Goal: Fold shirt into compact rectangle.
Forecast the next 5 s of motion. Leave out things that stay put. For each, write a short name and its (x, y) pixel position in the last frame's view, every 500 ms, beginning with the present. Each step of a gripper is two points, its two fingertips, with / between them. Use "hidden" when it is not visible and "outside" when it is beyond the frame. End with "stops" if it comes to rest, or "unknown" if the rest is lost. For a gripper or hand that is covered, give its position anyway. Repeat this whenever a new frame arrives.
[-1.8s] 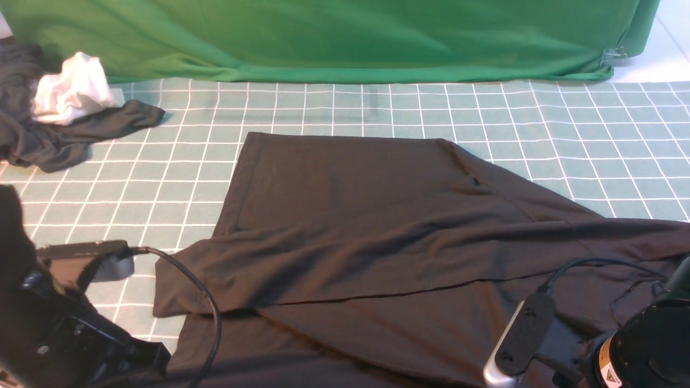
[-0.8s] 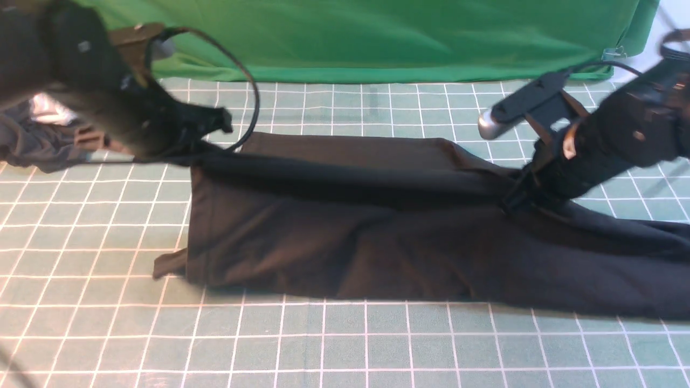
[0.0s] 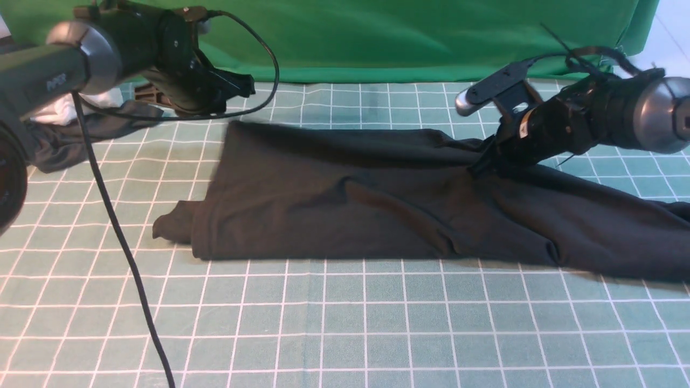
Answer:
dark gray shirt: (412, 202) (412, 202) (412, 202) (412, 202) (412, 202) (413, 202) (421, 203) (429, 205) (397, 200) (364, 196) (358, 197)
robot's left gripper: (209, 110)/(218, 109) (184, 61)/(218, 57) (210, 88)/(216, 88) (207, 104)/(211, 104) (221, 107)/(225, 107) (222, 114)/(227, 113) (216, 84)/(222, 84) (209, 55)/(214, 54) (190, 52)/(196, 52) (171, 105)/(176, 104) (172, 113)/(177, 112)
robot's right gripper: (489, 161)/(505, 151) (517, 116)/(518, 116) (481, 144)/(482, 144) (689, 129)/outside (676, 248)/outside (669, 250)/outside outside outside (500, 91)/(503, 91) (264, 144)/(266, 144) (221, 168)/(259, 165)

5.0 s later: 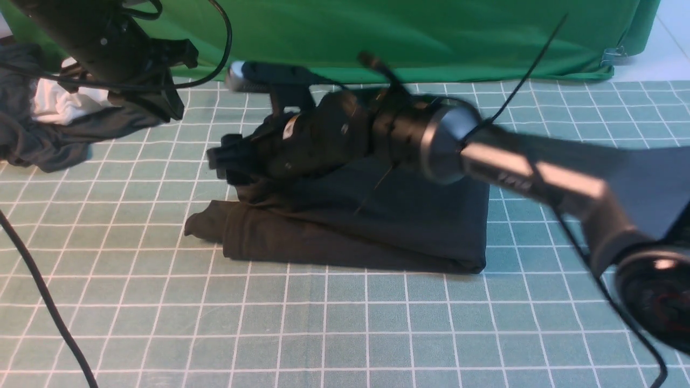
dark gray shirt: (358, 197) (357, 199) (356, 201) (356, 202) (357, 201) (362, 200) (367, 200) (354, 217) (347, 226) (367, 239) (398, 258)
robot's left gripper: (172, 113)/(177, 112) (234, 125)/(239, 124) (256, 187)/(261, 187) (188, 178)/(214, 179) (191, 239)/(237, 236) (212, 239)/(251, 236) (251, 245)/(258, 244) (233, 293)/(241, 293) (232, 292)/(240, 291) (249, 290)/(257, 289) (275, 299)/(283, 300)
robot's right gripper: (221, 168)/(259, 165) (433, 109)/(436, 108) (499, 216)/(499, 216) (498, 233)/(528, 227) (458, 231)/(498, 224) (456, 245)/(496, 239) (472, 251)/(474, 250) (510, 286)/(515, 285) (461, 259)/(498, 252) (491, 268)/(494, 267) (531, 329)/(540, 327)

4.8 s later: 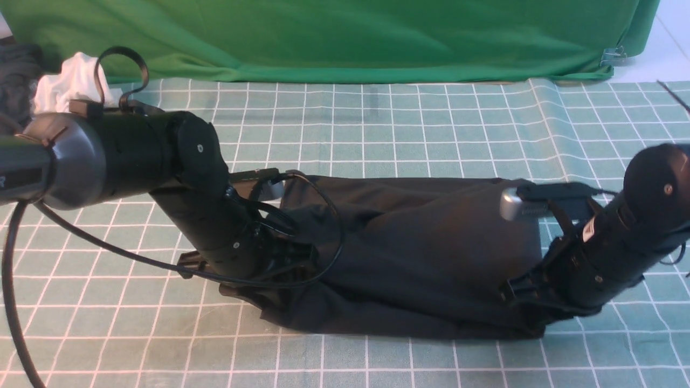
robot's left gripper: (274, 303)/(282, 303) (271, 304)/(279, 304) (254, 305)/(287, 305) (227, 253)/(269, 256) (236, 214)/(271, 217) (258, 186)/(265, 187) (256, 177)/(258, 177) (257, 156)/(259, 157) (256, 151)/(257, 151) (176, 128)/(177, 128) (48, 184)/(50, 184)
robot's right gripper: (528, 317)/(532, 317) (521, 320)/(547, 315) (534, 269)/(573, 258) (656, 234)/(672, 226) outside outside outside outside outside outside outside

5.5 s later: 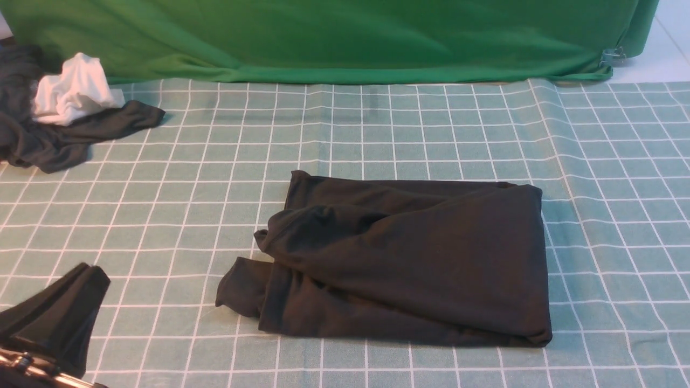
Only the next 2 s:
robot's left gripper: (93, 274)/(95, 274) (18, 307)/(19, 307) (28, 328)/(30, 328) stops

